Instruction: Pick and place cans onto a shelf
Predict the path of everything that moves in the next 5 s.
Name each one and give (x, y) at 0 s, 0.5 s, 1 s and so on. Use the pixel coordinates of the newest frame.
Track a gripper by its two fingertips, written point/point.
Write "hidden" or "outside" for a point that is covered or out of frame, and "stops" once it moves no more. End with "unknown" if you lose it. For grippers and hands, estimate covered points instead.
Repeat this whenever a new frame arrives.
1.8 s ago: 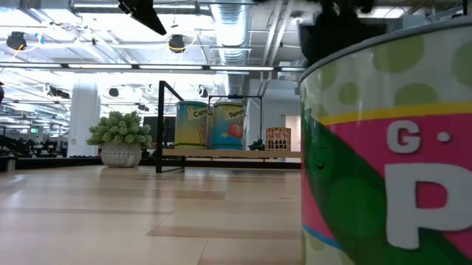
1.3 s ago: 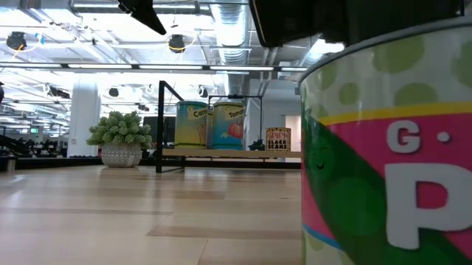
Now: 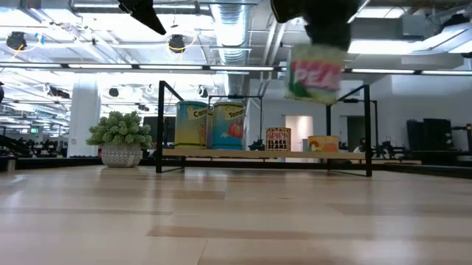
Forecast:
green peas can: (316, 74) (289, 110) (285, 131) (283, 136) stops
robot's right gripper: (319, 68)/(319, 69) (292, 101)/(293, 101) (289, 124)/(289, 125) (284, 127)/(286, 128) (282, 127)/(285, 129) (278, 114)/(281, 116) (318, 92)/(320, 93) (320, 103)/(320, 104) (315, 128)/(315, 128) (306, 132)/(306, 132) (312, 141)/(312, 141)

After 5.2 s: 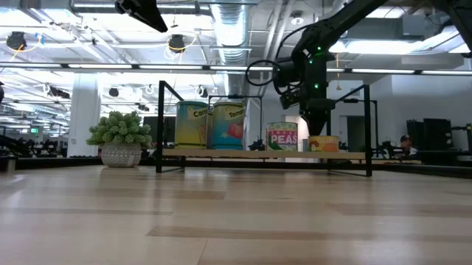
robot's right gripper: (312, 145)/(312, 145) (308, 145)/(307, 145) (305, 135)/(305, 135) (320, 132)/(320, 132) (314, 132)/(314, 132) (327, 135)/(327, 135) (334, 137)/(333, 137) (330, 137)/(330, 137) (312, 138)/(312, 138) (308, 141)/(308, 141) (305, 141)/(305, 141)

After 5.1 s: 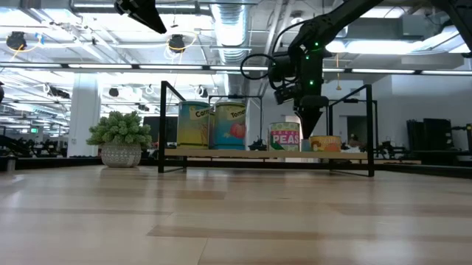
robot's left gripper: (163, 33)/(165, 33) (163, 33)/(165, 33) (163, 33)/(165, 33) (155, 41)/(156, 41) (152, 44)/(153, 42) (152, 26)/(152, 23) (160, 20)/(159, 15) (162, 37)/(160, 32) (162, 37)/(160, 32) (163, 41)/(161, 36) (157, 28)/(155, 23)
robot's right gripper: (304, 141)/(304, 141) (308, 139)/(308, 139) (316, 103)/(316, 103) (309, 83)/(309, 84) (305, 47)/(304, 48) outside outside outside/(284, 1) (290, 10)/(289, 14) (291, 25)/(290, 28) (280, 17)/(279, 21)

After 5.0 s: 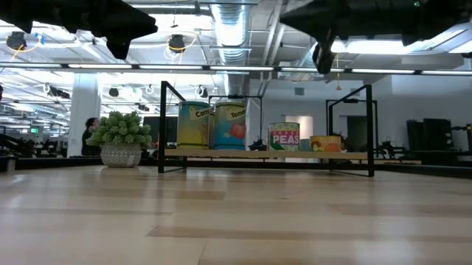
robot's left gripper: (157, 28)/(155, 23) (160, 28)/(159, 23) (159, 27)/(158, 23) (153, 18)/(152, 14) stops
robot's right gripper: (280, 17)/(279, 21) outside (248, 40)/(249, 42) (216, 71)/(217, 72) (210, 87)/(211, 88) (211, 96)/(211, 97) (214, 100)/(215, 101) (223, 106)/(223, 106) (226, 107)/(226, 108) (227, 100)/(228, 101) (259, 68)/(260, 69)

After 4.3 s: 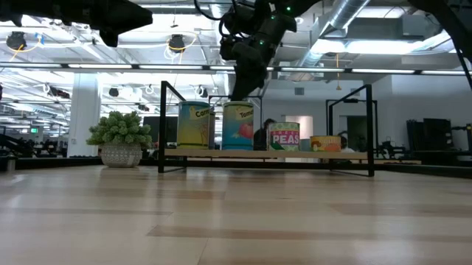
robot's left gripper: (153, 20)/(152, 16) (153, 20)/(152, 16) (152, 20)/(151, 15) (150, 22)/(149, 17) (144, 55)/(143, 51) (135, 63)/(135, 59) (131, 55)/(130, 50) (131, 55)/(130, 50) (130, 42)/(129, 37) (135, 32)/(134, 26) (157, 47)/(157, 42)
robot's right gripper: (229, 104)/(229, 104) (231, 79)/(231, 79) (283, 48)/(283, 50) (295, 10)/(294, 14) (319, 31)/(318, 35) (324, 46)/(323, 49) (331, 25)/(329, 28) (337, 26)/(335, 29) (341, 20)/(340, 23) (348, 11)/(346, 14) (349, 49)/(349, 51)

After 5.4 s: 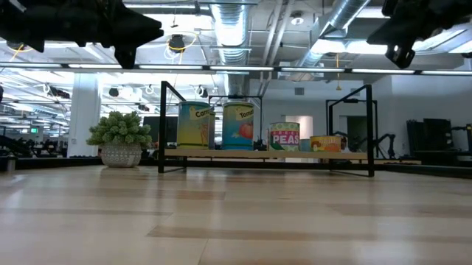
green peas can: (285, 137) (285, 137) (285, 137) (285, 137) (286, 137) (290, 137) stops
wooden shelf with black frame: (266, 141) (266, 141) (266, 141) (266, 141) (267, 141) (271, 141) stops
carrots can: (193, 125) (193, 125) (193, 125) (193, 125) (194, 125) (199, 125) (203, 125) stops
tomato can: (237, 126) (237, 126) (237, 126) (237, 126) (238, 126) (243, 126) (248, 126) stops
short yellow pineapple can: (325, 144) (325, 144) (325, 144) (325, 144) (326, 144) (330, 144) stops
robot's left gripper: (163, 31)/(162, 25) (163, 31)/(162, 26) (165, 51)/(165, 46) (157, 78)/(158, 75) (160, 99)/(162, 97) (174, 98)/(177, 96) (173, 86)/(175, 83) (170, 91)/(170, 87) (183, 93)/(184, 89) stops
robot's right gripper: (365, 37)/(364, 40) (365, 39)/(365, 42) (361, 42)/(361, 45) (361, 48)/(361, 51) (362, 51)/(362, 53) (367, 58)/(367, 60) (378, 59)/(377, 62) (383, 71)/(383, 73) (372, 95)/(372, 97) (367, 99)/(367, 100) (366, 102)/(367, 104)

